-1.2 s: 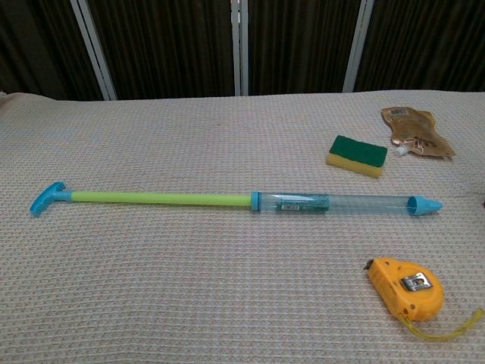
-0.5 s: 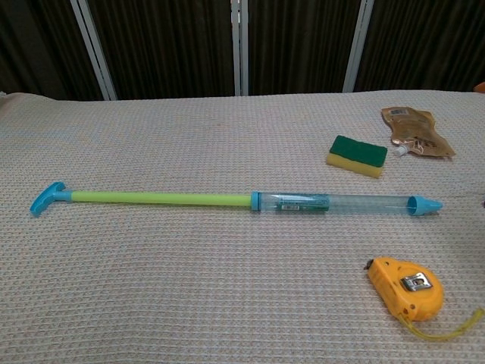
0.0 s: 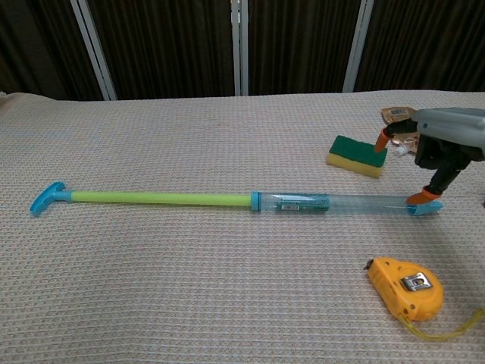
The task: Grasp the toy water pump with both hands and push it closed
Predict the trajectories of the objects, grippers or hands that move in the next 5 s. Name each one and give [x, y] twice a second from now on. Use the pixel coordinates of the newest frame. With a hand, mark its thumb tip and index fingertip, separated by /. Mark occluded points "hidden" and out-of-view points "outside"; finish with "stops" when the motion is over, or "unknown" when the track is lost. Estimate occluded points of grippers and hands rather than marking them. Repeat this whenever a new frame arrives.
green and blue toy water pump: [241, 201] [241, 201] [241, 201] [241, 201] [239, 201] [237, 202] [234, 204] [231, 204] [230, 203] [229, 201] [225, 195]
left robot hand: outside outside outside outside outside [36, 203]/[61, 166] [42, 209]/[63, 179] [51, 213]/[67, 192] [56, 212]/[67, 196] [62, 209]/[69, 197] [86, 201]/[91, 189]
right robot hand: [408, 201]/[377, 151] [383, 211]/[371, 182] [378, 217]/[369, 194] [376, 217]/[370, 199] [377, 215]/[372, 201] [377, 212]/[372, 199] [375, 213]/[371, 199] [373, 215]/[368, 201] [372, 213]/[368, 200] [370, 211]/[366, 197] [355, 205]/[349, 191]

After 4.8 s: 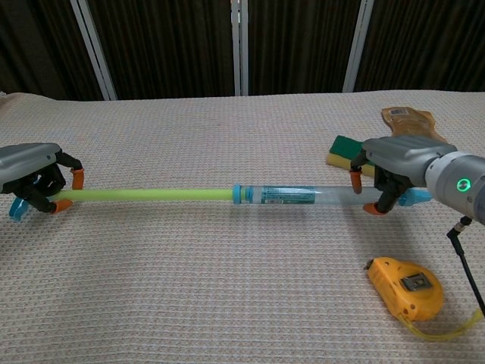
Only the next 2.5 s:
green and blue toy water pump: [225, 196] [225, 192] [230, 191] [235, 191] [255, 196] [255, 200]
left robot hand: [71, 202]/[77, 190] [116, 199]/[121, 187] [149, 198]/[154, 186] [174, 198]/[179, 183] [172, 192]/[193, 154] [123, 160]/[141, 97]
right robot hand: [364, 207]/[358, 193] [337, 202]/[331, 188] [322, 201]/[316, 185] [310, 201]/[302, 181] [325, 207]/[300, 147] [380, 186]/[349, 107]

